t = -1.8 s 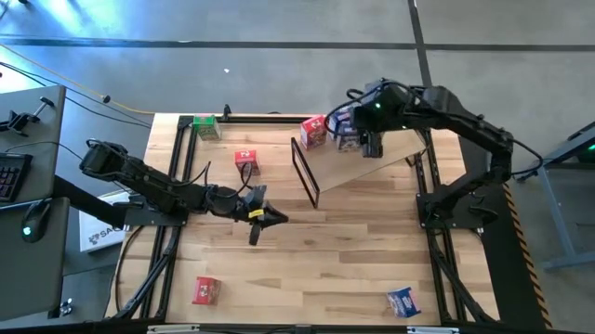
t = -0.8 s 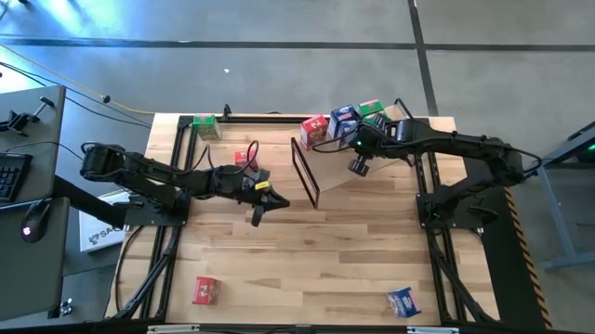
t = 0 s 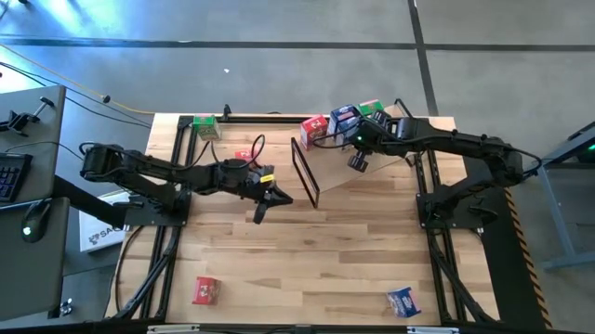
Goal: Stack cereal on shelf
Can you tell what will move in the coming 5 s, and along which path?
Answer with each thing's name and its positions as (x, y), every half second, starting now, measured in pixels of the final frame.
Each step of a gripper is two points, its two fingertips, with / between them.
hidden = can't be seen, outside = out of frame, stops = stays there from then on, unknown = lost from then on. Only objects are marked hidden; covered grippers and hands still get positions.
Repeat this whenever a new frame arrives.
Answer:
red cereal box: (247, 162) (247, 162) (247, 162) (247, 162) (248, 163) (253, 169) (273, 195) (293, 221) (304, 233) stops
robot's left gripper: (293, 200)/(293, 201) (266, 190)/(266, 192) (243, 165)/(246, 178) (238, 149)/(241, 165) (240, 151)/(242, 167) (242, 158)/(243, 166) (256, 185)/(257, 193) (286, 215)/(286, 224) (299, 226)/(300, 234) (301, 226)/(301, 239) (288, 226)/(288, 242)
robot's right gripper: (356, 139)/(356, 139) (356, 150)/(356, 150) (355, 157)/(355, 156) (356, 157)/(356, 157) (356, 157)/(356, 157) (356, 158)/(356, 158) (359, 177)/(359, 177) (361, 202)/(361, 202) (348, 231)/(348, 231) (333, 252)/(333, 251) (319, 253)/(323, 236)

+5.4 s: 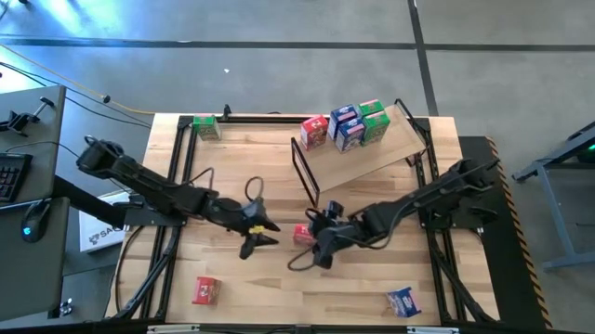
red cereal box: (306, 236) (306, 235) (307, 234) (308, 221) (314, 186) (321, 151) (319, 146) (319, 145) (320, 147) (320, 143) (320, 141)
robot's left gripper: (280, 231)/(279, 242) (277, 225)/(276, 233) (275, 223)/(275, 229) (276, 222)/(275, 227) (277, 219)/(276, 224) stops
robot's right gripper: (308, 244)/(312, 226) (303, 240)/(307, 224) (304, 238)/(306, 229) (306, 237)/(306, 227) (321, 188)/(318, 177) (325, 155)/(323, 146) (323, 154)/(320, 140) (323, 143)/(321, 127) (319, 164)/(319, 161) (320, 156)/(321, 155) (321, 155)/(322, 154)

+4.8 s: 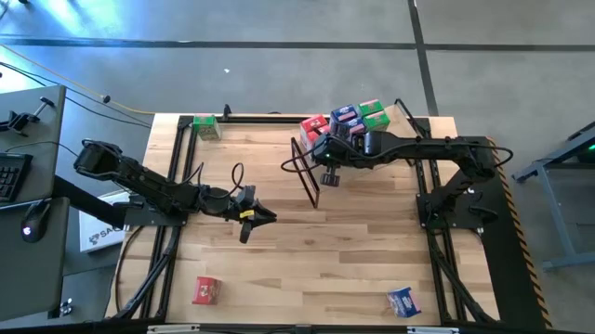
robot's left gripper: (277, 217)/(276, 220) (277, 213)/(277, 216) (277, 211)/(277, 214) (276, 212)/(276, 215) (278, 219)/(278, 221) (258, 228)/(258, 228) (233, 256)/(240, 261) (210, 284)/(229, 291) (197, 291)/(219, 294) (192, 295)/(214, 298) (194, 297)/(214, 299)
robot's right gripper: (321, 154)/(321, 153) (308, 163)/(308, 162) (305, 146)/(305, 145) (303, 147)/(303, 146) (312, 192)/(312, 192) (331, 204)/(331, 204) (339, 214)/(339, 214) stops

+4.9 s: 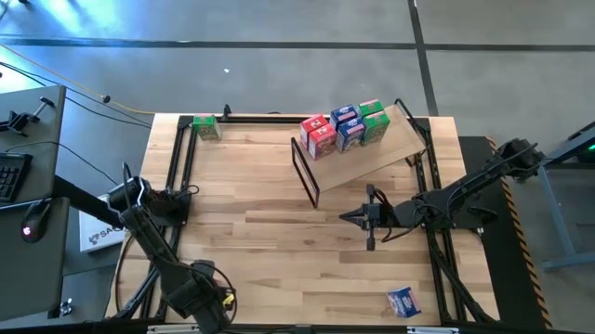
red cereal box: hidden hidden (252, 250) (299, 209) (315, 185) (328, 165) (330, 164) (336, 163) (343, 163) (342, 163) (335, 162)
robot's left gripper: (193, 298)/(213, 300) (204, 292)/(217, 295) (242, 254)/(251, 260) (283, 197)/(288, 206) (305, 157)/(308, 167) (311, 159)/(314, 168) (314, 157)/(317, 168) (315, 154)/(319, 168) (323, 179)/(323, 183) (308, 186)/(308, 187) (299, 188)/(300, 189)
robot's right gripper: (340, 217)/(340, 217) (340, 217)/(340, 217) (340, 217)/(340, 217) (341, 218)/(341, 218) (342, 218)/(342, 218) (340, 190)/(340, 190) (337, 182)/(337, 182) (337, 178)/(337, 178) (349, 184)/(349, 184) (359, 169)/(359, 169) (349, 164)/(349, 164)

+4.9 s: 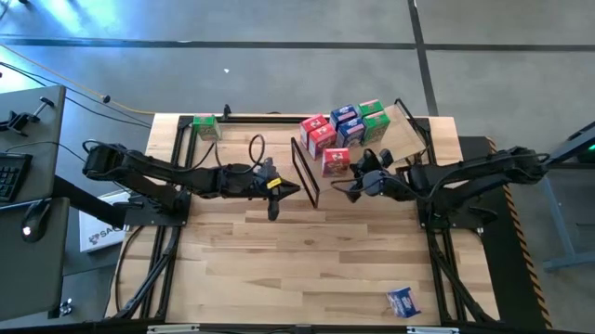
blue cereal box: (403, 302) (403, 302) (403, 302) (403, 302) (403, 302) (403, 302) (403, 302) (403, 302) (402, 301) (389, 276) (356, 214)
robot's right gripper: (349, 166)/(349, 166) (349, 177)/(349, 177) (339, 166)/(339, 166) (335, 166)/(335, 166) (330, 165)/(330, 165) (346, 193)/(346, 193) (383, 260)/(391, 252) (398, 297)/(413, 288) (402, 312)/(418, 304) (403, 291)/(410, 284) (370, 224)/(371, 214)

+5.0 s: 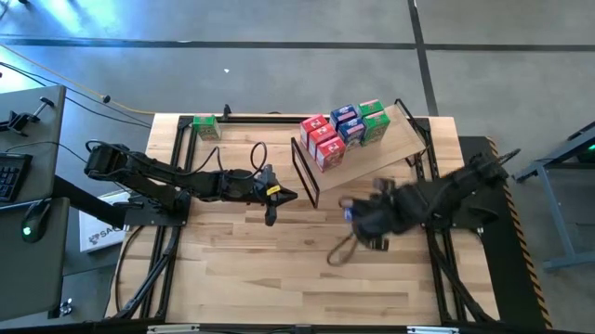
blue cereal box: (356, 214) (356, 181) (355, 148) stops
robot's right gripper: (370, 224)/(371, 214) (361, 179)/(359, 169) (364, 163)/(362, 154) (365, 161)/(362, 147) (364, 151)/(361, 136) (370, 165)/(371, 160) (362, 166)/(362, 165) (361, 158)/(361, 158) (359, 163)/(359, 163) (329, 169)/(329, 169) (321, 164)/(321, 164)

